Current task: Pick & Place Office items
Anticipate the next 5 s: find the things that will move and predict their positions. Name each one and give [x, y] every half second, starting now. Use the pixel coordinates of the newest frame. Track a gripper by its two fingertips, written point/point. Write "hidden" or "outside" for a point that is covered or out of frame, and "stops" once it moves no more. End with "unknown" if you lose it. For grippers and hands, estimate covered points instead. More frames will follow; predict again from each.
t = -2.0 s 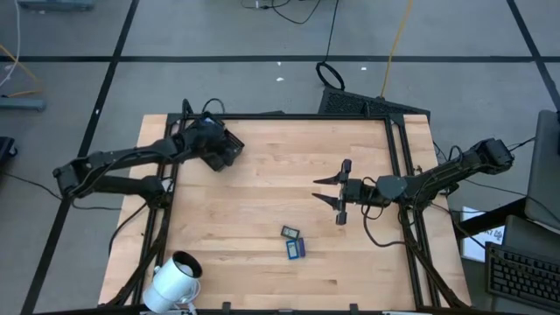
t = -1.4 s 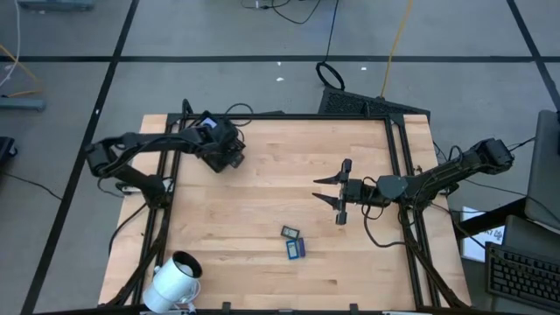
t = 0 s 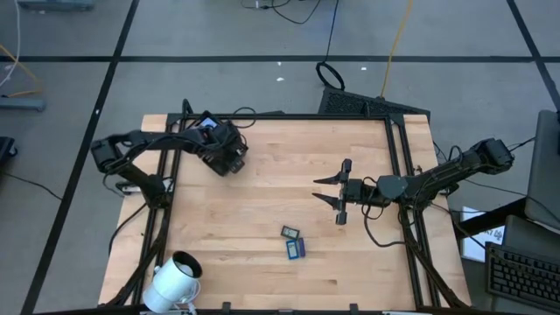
robot's left gripper: [233, 153]/[237, 158] [235, 153]/[238, 157] [237, 145]/[237, 146] [232, 149]/[238, 155] [234, 153]/[241, 161] [235, 154]/[239, 158] [230, 142]/[234, 147] [207, 128]/[213, 130] [206, 122]/[216, 124] [208, 125]/[221, 128] [213, 126]/[223, 135]

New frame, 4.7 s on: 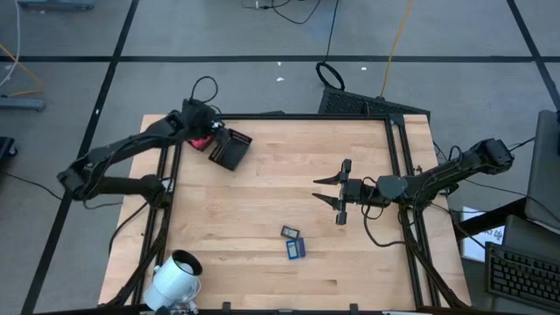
dark blue eraser: [301, 248] [301, 248] hidden hidden hidden hidden hidden [303, 213] [302, 211] [299, 212] [297, 213]
black eraser with pale label: [290, 233] [290, 233] [289, 232] [288, 230] [287, 228] [284, 224] stops
robot's left gripper: [214, 124]/[226, 129] [213, 140]/[220, 151] [213, 160]/[215, 175] [218, 165]/[219, 179] stops
robot's right gripper: [312, 193]/[314, 182] [312, 194]/[313, 184] [310, 250]/[307, 235] [304, 259]/[300, 245] [299, 247]/[295, 235] [292, 216]/[292, 205] [298, 223]/[299, 209] [300, 225]/[304, 207] [300, 223]/[304, 205] [298, 224]/[301, 206] [291, 226]/[293, 208]

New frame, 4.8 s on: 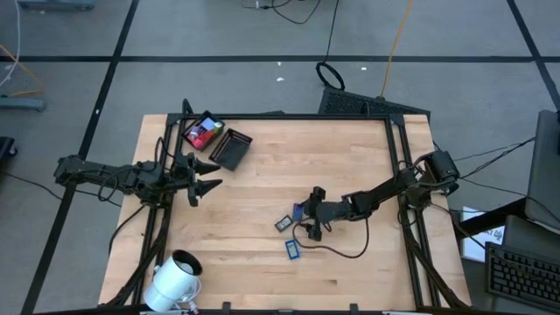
dark blue eraser: [297, 213] [297, 214] [297, 216] [299, 226] [300, 235] [301, 237] [299, 236] [294, 231] stops
robot's right gripper: [296, 225]/[299, 208] [292, 224]/[294, 206] [298, 224]/[300, 204] [299, 233]/[300, 213] [301, 245]/[299, 224] [301, 250]/[299, 229] [302, 250]/[300, 230] [299, 240]/[298, 226] [296, 240]/[292, 225] [296, 237]/[290, 224] [295, 234]/[291, 226]

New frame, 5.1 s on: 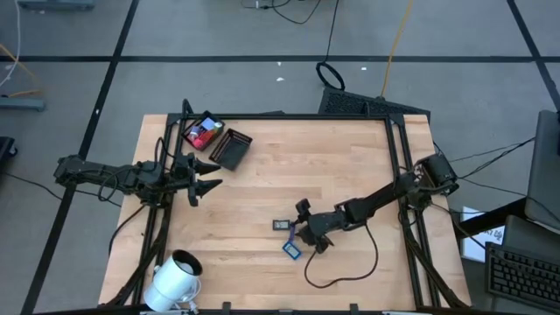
dark blue eraser: [292, 233] [292, 232] [292, 231] [292, 230] [285, 215] [272, 185] [268, 178] [265, 176] [265, 188] stops
robot's right gripper: [295, 235]/[291, 226] [293, 238]/[287, 226] [296, 235]/[291, 226] [297, 232]/[295, 229] [287, 217]/[286, 214] [275, 184]/[275, 181] [268, 170]/[268, 167] [267, 179]/[266, 176] [267, 190]/[266, 188] stops

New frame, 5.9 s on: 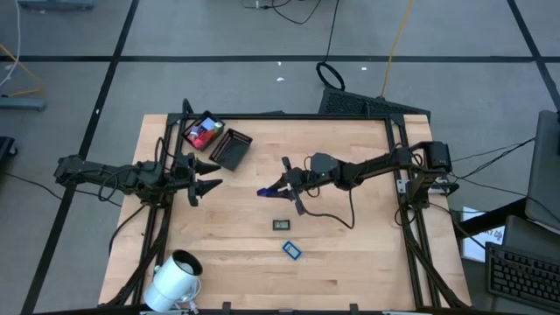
dark blue eraser: [264, 192] [264, 193] [264, 193] [264, 193] [264, 193] [264, 193] [264, 186] [264, 177] [266, 169] stops
robot's left gripper: [221, 168]/[222, 180] [221, 168]/[222, 180] [221, 168]/[222, 180] [221, 168]/[222, 180] [221, 168]/[222, 180] [221, 168]/[222, 180] [221, 168]/[222, 180] [221, 168]/[222, 180] [220, 162]/[224, 175] [248, 160]/[253, 175] [266, 155]/[271, 170]
robot's right gripper: [266, 195]/[266, 192] [266, 196]/[265, 193] [266, 195]/[265, 192] [266, 196]/[265, 193] [266, 196]/[265, 193] [266, 196]/[265, 193] [266, 196]/[266, 193] [266, 180]/[265, 177] [268, 170]/[267, 167] stops

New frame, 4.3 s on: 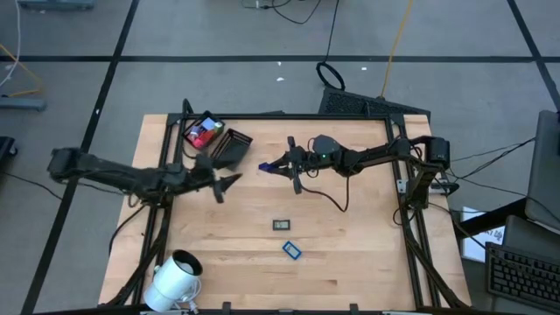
dark blue eraser: [266, 167] [266, 167] [266, 167] [254, 159] [234, 146] hidden hidden hidden hidden hidden hidden
robot's left gripper: [236, 161]/[242, 174] [259, 154]/[265, 169] [268, 156]/[273, 169] [268, 162]/[269, 166] [238, 142]/[240, 145] [226, 144]/[229, 146] [225, 146]/[231, 149] [246, 155]/[250, 159] [256, 163]/[259, 166] [246, 158]/[247, 159] [251, 155]/[251, 155]

